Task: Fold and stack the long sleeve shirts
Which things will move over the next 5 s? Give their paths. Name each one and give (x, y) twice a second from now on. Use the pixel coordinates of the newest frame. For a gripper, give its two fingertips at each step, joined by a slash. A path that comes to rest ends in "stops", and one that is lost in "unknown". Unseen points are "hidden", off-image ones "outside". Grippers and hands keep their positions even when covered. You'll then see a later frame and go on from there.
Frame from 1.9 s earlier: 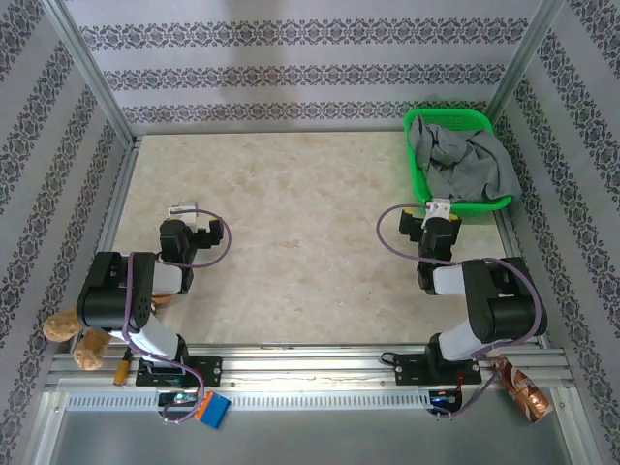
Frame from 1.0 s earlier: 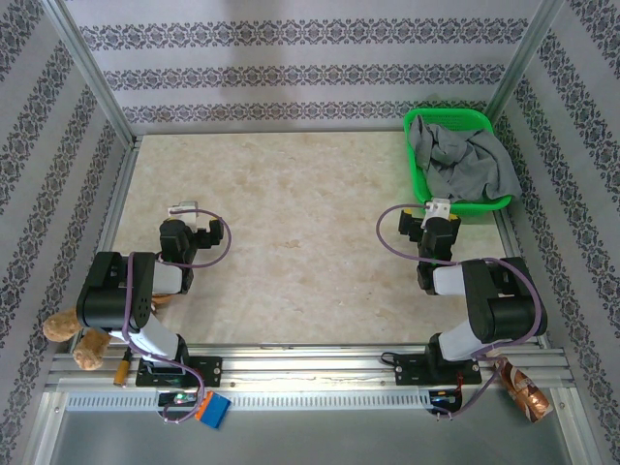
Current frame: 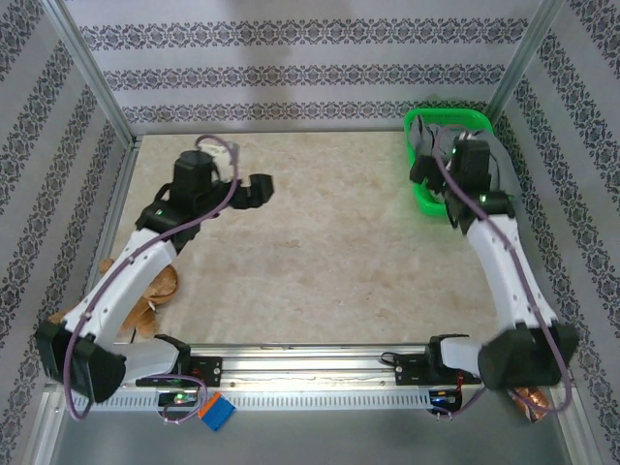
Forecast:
grey long sleeve shirt: (463, 163) (463, 163) (437, 137) (411, 111) (386, 85) (292, 197) (235, 264) (235, 264) (244, 253) (265, 228) (280, 196)
robot's left gripper: (236, 180)/(268, 181) (294, 189)/(324, 197) (280, 197)/(312, 202) (241, 195)/(274, 191) (207, 135)/(236, 121) (110, 172)/(139, 143) (174, 244)/(201, 219) (204, 308)/(230, 287) (214, 314)/(227, 302) (222, 281)/(222, 281) (199, 173)/(199, 173)
robot's right gripper: (422, 167)/(458, 180) (432, 180)/(459, 192) (436, 200)/(444, 203) (458, 126)/(458, 127) outside (205, 187)/(224, 196) (294, 209)/(324, 215) (344, 235)/(364, 239) (346, 228)/(358, 232) (356, 213)/(357, 213) (391, 144)/(392, 145)

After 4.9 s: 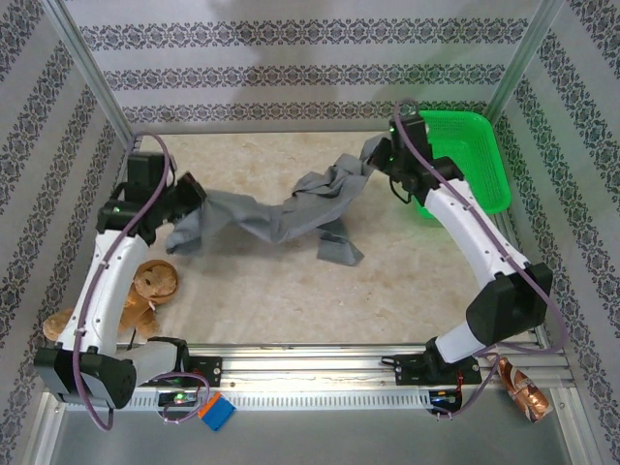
grey long sleeve shirt: (282, 208) (274, 148) (258, 206) (263, 221) (264, 220) (265, 219) (270, 214) (283, 203) (295, 186) (310, 173) (319, 185)
robot's left gripper: (202, 194)/(202, 194) (164, 76)/(164, 76) (163, 159)/(163, 159) (161, 226)/(189, 201) (216, 258)/(244, 252) (225, 273)/(249, 272) (241, 269)/(241, 269) (235, 212)/(235, 212) (207, 142)/(207, 143) (221, 137)/(221, 137) (207, 110)/(241, 104)
robot's right gripper: (383, 155)/(383, 155) (422, 65)/(423, 65) (413, 173)/(414, 174) (409, 243)/(410, 244) (413, 221)/(414, 222) (411, 222)/(411, 222) (409, 214)/(409, 214) (429, 159)/(429, 159) (493, 77)/(493, 77) (575, 29)/(576, 29) (405, 14)/(420, 26)

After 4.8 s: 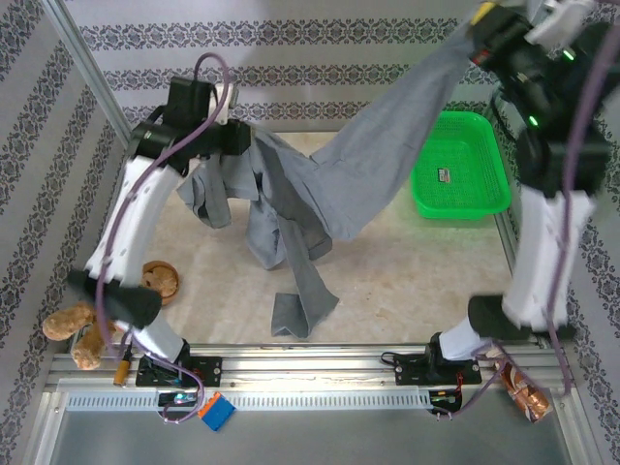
grey long sleeve shirt: (322, 179) (315, 193) (309, 207) (303, 218) (305, 217) (306, 213) (301, 208) (287, 219) (277, 227) (286, 226) (296, 226)
robot's left gripper: (238, 136)/(246, 136) (175, 148)/(214, 139) (204, 218)/(232, 204) (225, 212)/(245, 196) (237, 197)/(240, 194) (237, 173)/(237, 173) (214, 124)/(214, 124) (185, 174)/(189, 159) (179, 165)/(189, 148) (216, 226)/(231, 215) (220, 233)/(235, 223)
robot's right gripper: (483, 10)/(484, 10) (352, 121)/(382, 131) (313, 249)/(344, 241) (312, 269)/(336, 262) (330, 276)/(334, 275) (339, 269)/(340, 268) (376, 268)/(377, 268) (303, 287)/(308, 284) (306, 242)/(327, 241) (339, 260)/(360, 262) (362, 236)/(362, 236)

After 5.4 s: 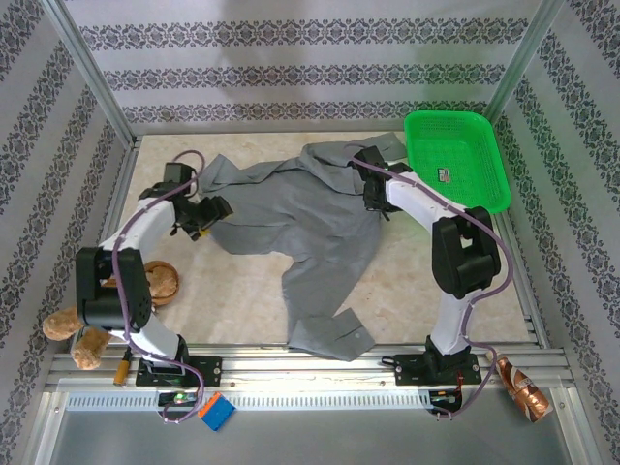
grey long sleeve shirt: (303, 225) (304, 225) (306, 225) (309, 225) (314, 225) stops
robot's left gripper: (209, 230)/(228, 216) (194, 241)/(208, 226) (206, 237)/(213, 228) (215, 224)/(217, 222) (213, 205)/(214, 205) (249, 173)/(260, 170) (204, 164)/(220, 151) (200, 234)/(213, 220) (206, 218)/(213, 204) (221, 185)/(229, 173) (232, 187)/(239, 175)
robot's right gripper: (384, 203)/(389, 203) (341, 193)/(371, 192) (334, 227)/(362, 225) (332, 242)/(358, 240) (333, 248)/(359, 246) (340, 244)/(365, 244) (339, 243)/(365, 244) (333, 245)/(358, 245) (261, 240)/(284, 231) (236, 232)/(260, 224) (237, 223)/(261, 218)

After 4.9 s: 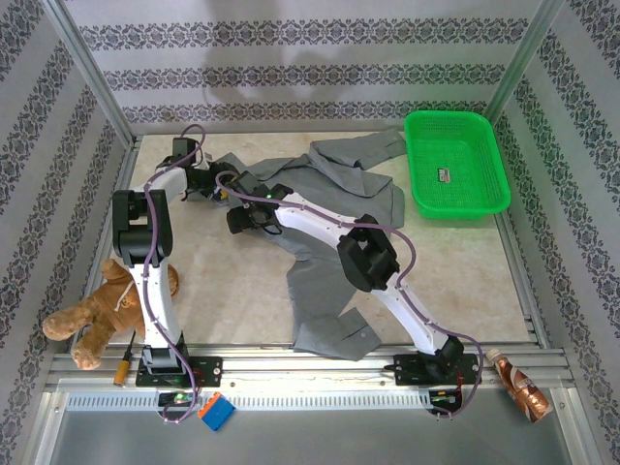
robot's left gripper: (231, 189)/(239, 177) (227, 187)/(235, 173) (198, 187)/(208, 171) (216, 238)/(225, 224) (233, 222)/(241, 209) (238, 213)/(242, 205) (225, 202)/(226, 202) (182, 226)/(185, 225) (155, 242)/(177, 238) (211, 250)/(229, 244) (228, 263)/(247, 258)
robot's right gripper: (237, 223)/(261, 217) (258, 220)/(259, 220) (259, 202)/(260, 202) (254, 204)/(254, 204) (274, 201)/(275, 201) (275, 208)/(275, 208) (278, 218)/(278, 218) (258, 245)/(269, 248) (320, 229)/(340, 232) (357, 250)/(377, 254) (379, 242)/(397, 248)

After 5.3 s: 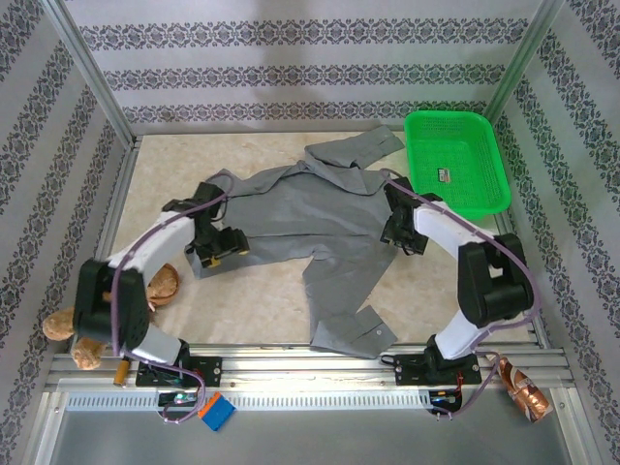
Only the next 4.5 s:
robot's left gripper: (221, 261)/(243, 252) (191, 282)/(211, 267) (198, 284)/(212, 274) (198, 284)/(210, 275) (197, 280)/(209, 270) (198, 275)/(207, 268) (208, 267)/(208, 267) (207, 268)/(207, 268) (202, 268)/(202, 268) (202, 262)/(202, 262)
robot's right gripper: (393, 240)/(414, 247) (378, 242)/(405, 250) (379, 248)/(403, 256) (365, 269)/(388, 276) (361, 275)/(384, 282) (361, 276)/(384, 284) (354, 288)/(375, 294) (372, 293)/(373, 294) (375, 277)/(376, 278) (386, 247)/(386, 247)

